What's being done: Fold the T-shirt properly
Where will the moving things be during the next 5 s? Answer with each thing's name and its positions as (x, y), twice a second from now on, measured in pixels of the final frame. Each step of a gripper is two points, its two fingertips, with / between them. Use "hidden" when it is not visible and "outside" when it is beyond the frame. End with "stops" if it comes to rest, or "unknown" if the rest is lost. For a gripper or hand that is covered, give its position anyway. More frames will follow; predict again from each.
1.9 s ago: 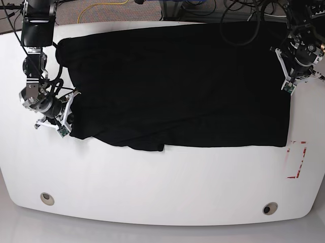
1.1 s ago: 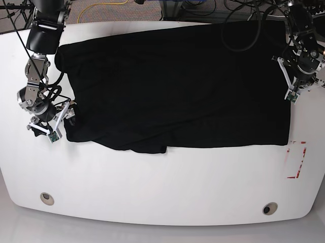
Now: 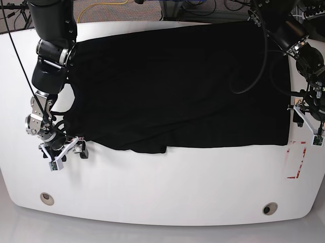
black T-shirt: (178, 87) (179, 86) (179, 86) (179, 86) (179, 86) (179, 86) (178, 86) (177, 88) (174, 93) (170, 99) (171, 84)
robot's left gripper: (320, 131)/(301, 128) (324, 130)/(307, 127) outside/(307, 127) (315, 134)/(298, 132) (305, 140)/(290, 141) (295, 137)/(281, 141) (283, 145)/(273, 147) (279, 150)/(279, 151) (286, 171)/(285, 171) (293, 163)/(292, 163) (299, 126)/(299, 126)
robot's right gripper: (84, 160)/(65, 162) (89, 136)/(71, 139) (95, 126)/(75, 130) (87, 128)/(86, 128) (87, 128)/(86, 128) (87, 128)/(86, 128) (86, 128)/(85, 128) (83, 130)/(81, 130) (71, 144)/(70, 144) (59, 135)/(58, 135) (62, 111)/(61, 111)

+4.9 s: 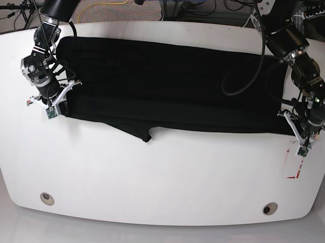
black T-shirt: (173, 87) (164, 73) (162, 68) (165, 65) (166, 65) (165, 65) (162, 75) (159, 85) (158, 89) stops
robot's left gripper: (301, 137)/(300, 136) (297, 99)/(296, 99) (294, 95)/(288, 92) (296, 109)/(286, 104) (297, 125)/(287, 121) (285, 96)/(275, 92) (283, 87)/(274, 83) (280, 87)/(270, 83) (271, 92)/(261, 89) stops
robot's right gripper: (64, 114)/(63, 115) (62, 98)/(61, 98) (67, 83)/(66, 84) (78, 81)/(57, 87) (78, 101)/(55, 108) (77, 72)/(75, 73) (84, 62)/(82, 62) (79, 91)/(77, 92) (70, 102)/(64, 104) (67, 117)/(44, 126) (66, 121)/(44, 125)

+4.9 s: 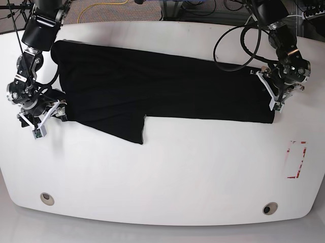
black T-shirt: (157, 89) (157, 89) (156, 87) (155, 85) (154, 84) (156, 80) (158, 80) (162, 80) (165, 80) (166, 90) (163, 94)
robot's left gripper: (272, 93)/(262, 90) (272, 93)/(262, 90) (272, 93)/(262, 90) (271, 94)/(261, 91) (273, 97)/(264, 94) (274, 97)/(264, 94) (275, 98)/(265, 95) (277, 99)/(267, 96) (280, 98)/(271, 95) (281, 95)/(272, 92) (278, 89)/(268, 86)
robot's right gripper: (65, 123)/(43, 127) (56, 120)/(51, 121) (55, 122)/(54, 123) (43, 123)/(42, 123) (40, 94)/(40, 94) (53, 69)/(51, 69) (64, 61)/(41, 68) (68, 87)/(55, 89) (85, 68)/(75, 70) (84, 78)/(76, 80) (73, 95)/(65, 98)

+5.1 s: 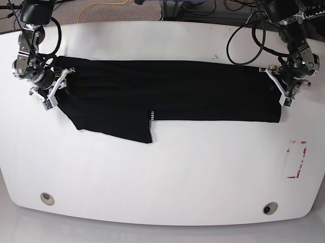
black T-shirt: (162, 95) (162, 91) (163, 89) (164, 89) (164, 88) (164, 88) (164, 88) (164, 86) stops
robot's left gripper: (277, 88)/(267, 86) (278, 80)/(268, 77) (282, 85)/(272, 82) (284, 88)/(273, 85) (284, 89)/(273, 86) (284, 89)/(273, 86) (284, 89)/(273, 86) (280, 85)/(270, 82) (279, 84)/(269, 81) (283, 84)/(273, 81) (290, 79)/(280, 75)
robot's right gripper: (71, 96)/(63, 99) (84, 120)/(61, 132) (122, 119)/(99, 134) (149, 126)/(127, 141) (150, 136)/(128, 145) (150, 131)/(143, 135) (140, 141)/(139, 142) (124, 116)/(123, 117) (132, 86)/(130, 87) (126, 91)/(104, 101) (88, 100)/(71, 103)

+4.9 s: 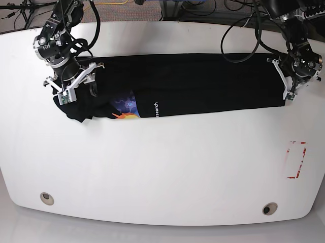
robot's right gripper: (93, 97)/(76, 101) (84, 94)/(68, 98) (123, 92)/(107, 97) (139, 102)/(125, 106) (124, 130)/(107, 136) (111, 106)/(98, 111) (118, 92)/(117, 93) (120, 105)/(118, 106) (96, 117)/(94, 118) (94, 106)/(92, 106) (87, 114)/(85, 114)

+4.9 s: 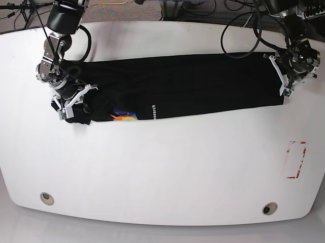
black T-shirt: (165, 87) (158, 87) stops
robot's left gripper: (287, 79)/(277, 75) (290, 95)/(280, 92) (296, 100)/(286, 97) (289, 82)/(279, 80) (287, 78)/(277, 75) (287, 78)/(277, 75) (287, 77)/(277, 74) (287, 77)/(277, 74) (287, 77)/(277, 74) (287, 77)/(277, 74) (285, 79)/(275, 76)
robot's right gripper: (88, 113)/(86, 114) (78, 122)/(76, 123) (97, 104)/(95, 105) (119, 99)/(117, 100) (135, 99)/(115, 108) (138, 101)/(126, 106) (129, 108)/(128, 108) (149, 103)/(148, 103) (154, 104)/(150, 107) (135, 108)/(116, 118) (108, 103)/(105, 104)

